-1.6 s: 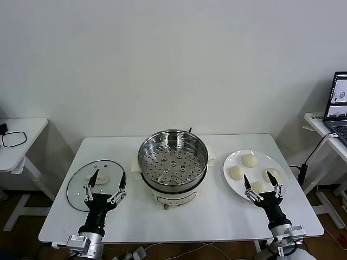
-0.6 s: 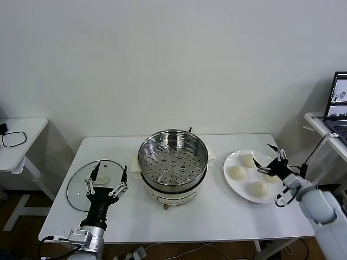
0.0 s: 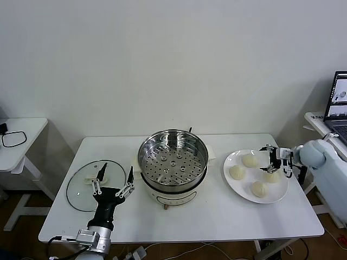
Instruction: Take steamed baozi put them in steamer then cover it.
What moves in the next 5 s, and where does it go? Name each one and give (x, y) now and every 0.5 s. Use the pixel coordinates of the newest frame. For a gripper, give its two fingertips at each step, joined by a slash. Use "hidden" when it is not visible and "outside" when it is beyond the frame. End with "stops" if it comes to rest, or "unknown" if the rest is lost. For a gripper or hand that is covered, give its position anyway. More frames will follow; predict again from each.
white baozi: (249, 160) (249, 160) (249, 160) (249, 160) (249, 160) (248, 160) (253, 147) (232, 127) (195, 131) (174, 141) (170, 146)
robot's left gripper: (105, 163)/(132, 166) (110, 163)/(137, 167) (109, 164)/(136, 167) (110, 164)/(137, 168) (109, 163)/(136, 167) (108, 163)/(135, 166) (107, 162)/(135, 165) (102, 164)/(129, 168) (94, 167)/(121, 170) (89, 168)/(116, 171) (88, 168)/(115, 170)
robot's right gripper: (263, 149)/(265, 167) (259, 149)/(262, 166) (253, 151)/(257, 168) (251, 151)/(255, 168) (252, 153)/(256, 168) (251, 153)/(254, 166) (254, 135)/(260, 149) (220, 116)/(233, 127) (180, 130)/(197, 134) (165, 140)/(181, 142) (164, 145)/(180, 147)

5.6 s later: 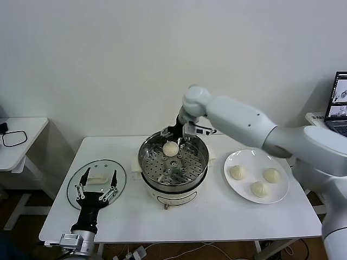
white baozi: (237, 172) (237, 172) (237, 172) (237, 172) (237, 172) (237, 172) (236, 171) (241, 163) (228, 151) (197, 152) (163, 157)
robot's left gripper: (88, 168)/(115, 170) (91, 167)/(118, 170) (93, 169)/(120, 172) (96, 170)/(122, 173) (96, 170)/(122, 173) (96, 170)/(122, 173) (97, 169)/(123, 172) (98, 168)/(125, 171) (98, 166)/(124, 169) (93, 164)/(120, 168) (86, 165)/(113, 168)
robot's right gripper: (168, 134)/(187, 139) (216, 123)/(230, 140) (240, 150)/(248, 168) (241, 159)/(247, 176) (239, 162)/(243, 179) (237, 163)/(241, 179) (238, 165)/(241, 178) (242, 154)/(245, 168) (226, 142)/(230, 158) (189, 146)/(194, 161) (160, 151)/(164, 165)

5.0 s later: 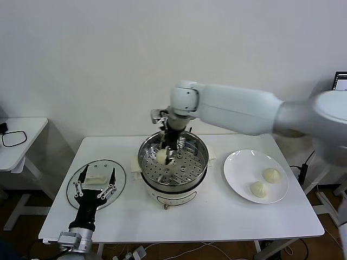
white baozi: (164, 157) (155, 164) stops
white baozi: (260, 189) (260, 189) (260, 189) (260, 189) (260, 189) (260, 189) (260, 189) (259, 188) (258, 178) (241, 140) (204, 139)
robot's right gripper: (162, 151)/(165, 165) (153, 152)/(157, 169) (179, 135)/(184, 153) (238, 145)/(248, 163) (259, 169)/(268, 187) (261, 178)/(269, 195) (260, 180)/(267, 198) (259, 183)/(265, 196) (259, 169)/(264, 182) (233, 130)/(243, 142) (191, 133)/(208, 141)

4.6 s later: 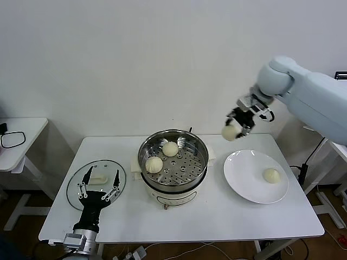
white baozi: (230, 133) (194, 141) (184, 158) (173, 176) stops
robot's left gripper: (91, 167)/(118, 170) (88, 168)/(114, 171) (86, 169)/(112, 172) (83, 171)/(110, 173) (84, 171)/(110, 174) (87, 170)/(113, 173) (90, 169)/(116, 172) (92, 168)/(118, 172) (94, 169)/(120, 173) stops
robot's right gripper: (221, 125)/(233, 137) (184, 140)/(201, 145) (171, 166)/(189, 167) (165, 176)/(182, 176) (163, 173)/(185, 173) (199, 145)/(220, 155) (251, 148)/(265, 166) (278, 160)/(288, 178) (277, 164)/(284, 182) (272, 166)/(277, 183) (272, 168)/(276, 183)

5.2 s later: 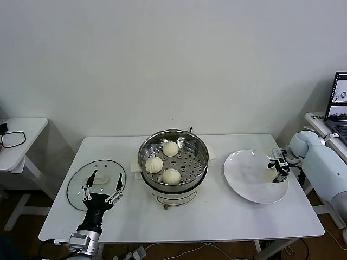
white baozi: (272, 175) (275, 169) (255, 148) (221, 150) (197, 153) (189, 158) (189, 161) stops
robot's left gripper: (95, 170)/(121, 173) (98, 169)/(124, 173) (97, 169)/(122, 173) (95, 168)/(120, 172) (91, 168)/(116, 172) (89, 169)/(115, 172) (88, 170)/(113, 173) (92, 167)/(117, 171) (93, 162)/(118, 165) (92, 157)/(118, 161) (88, 158)/(114, 162)
robot's right gripper: (272, 168)/(276, 183) (275, 160)/(279, 175) (251, 140)/(256, 157) (216, 141)/(222, 158) (193, 146)/(199, 161) (189, 151)/(194, 166) (189, 150)/(195, 167) (201, 127)/(204, 146) (218, 87)/(206, 105) (250, 101)/(228, 109) (260, 144)/(236, 146)

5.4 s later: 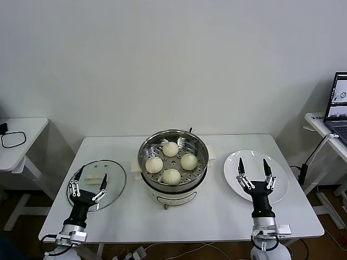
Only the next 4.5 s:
glass lid with cream handle: (97, 185) (97, 185) (97, 185) (97, 185) (97, 185) (97, 185) (94, 185) (80, 173) (99, 164) (134, 159)
robot's left gripper: (83, 165)/(107, 173) (86, 180)/(95, 192) (86, 177)/(92, 189) (88, 169)/(94, 181) (91, 164)/(96, 176) (95, 163)/(98, 171) (97, 167)/(97, 169) (83, 155)/(84, 157) (92, 139)/(94, 141) (136, 136)/(137, 138)
robot's right gripper: (266, 161)/(242, 160) (263, 170)/(240, 168) (264, 173)/(241, 171) (261, 175)/(238, 174) (258, 177)/(236, 176) stops

